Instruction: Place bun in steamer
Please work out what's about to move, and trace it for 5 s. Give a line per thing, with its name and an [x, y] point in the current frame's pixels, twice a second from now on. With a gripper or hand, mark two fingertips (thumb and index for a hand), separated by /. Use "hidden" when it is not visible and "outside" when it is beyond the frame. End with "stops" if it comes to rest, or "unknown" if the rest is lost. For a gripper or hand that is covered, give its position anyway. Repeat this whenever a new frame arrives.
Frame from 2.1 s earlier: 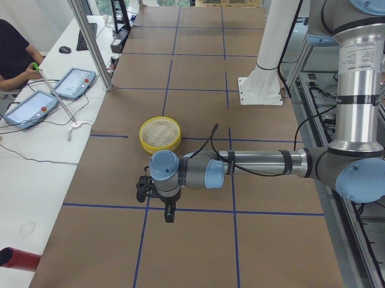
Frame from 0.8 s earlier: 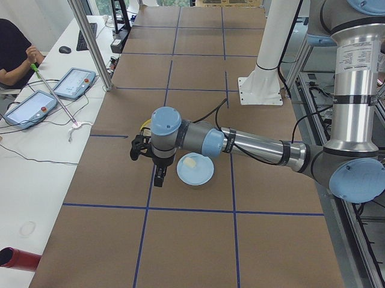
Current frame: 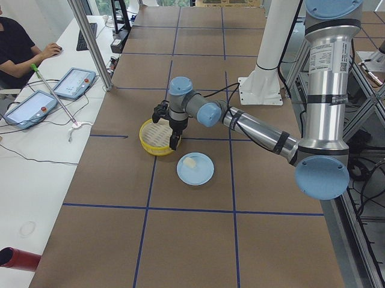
robot's left gripper: [173, 150]/[179, 136] [181, 158]/[185, 143] [182, 166]/[185, 151] [185, 168]/[189, 154] [189, 169]/[192, 155] [189, 170]/[193, 156] [189, 171]/[193, 159] [190, 168]/[192, 161] [190, 166]/[192, 162] [191, 165]/[192, 161] [194, 160]/[195, 157]

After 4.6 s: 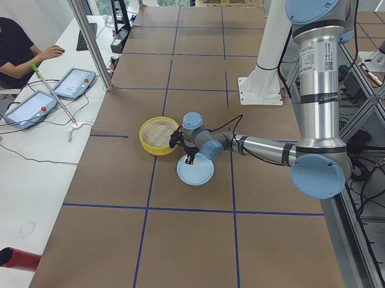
pale bun: [190, 160] [191, 155] [182, 144] [167, 129] [159, 122] [159, 126] [161, 130] [163, 131] hidden hidden hidden
human hand on the left: outside [21, 53]/[26, 56] [25, 57]/[30, 61] [32, 64]/[37, 68] [35, 68]/[42, 72] stops
robot's left gripper: [192, 164]/[193, 160] [193, 159]/[194, 156] [184, 150]/[185, 146] [166, 128]/[167, 125] [159, 128]/[161, 125] [161, 133]/[162, 130] [163, 134]/[165, 131] [160, 136]/[166, 125] [155, 126]/[161, 114] [133, 133]/[142, 119] [133, 183]/[144, 164]

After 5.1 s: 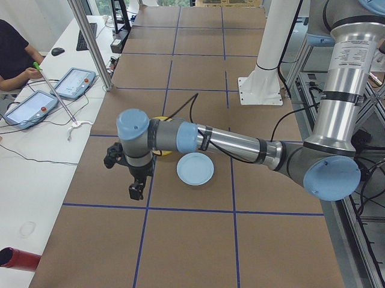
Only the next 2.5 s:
robot's left gripper: [140, 197]/[150, 176] [157, 228]/[165, 205] [164, 229]/[170, 206] [165, 227]/[171, 204] [168, 223]/[172, 200] [169, 224]/[173, 201]

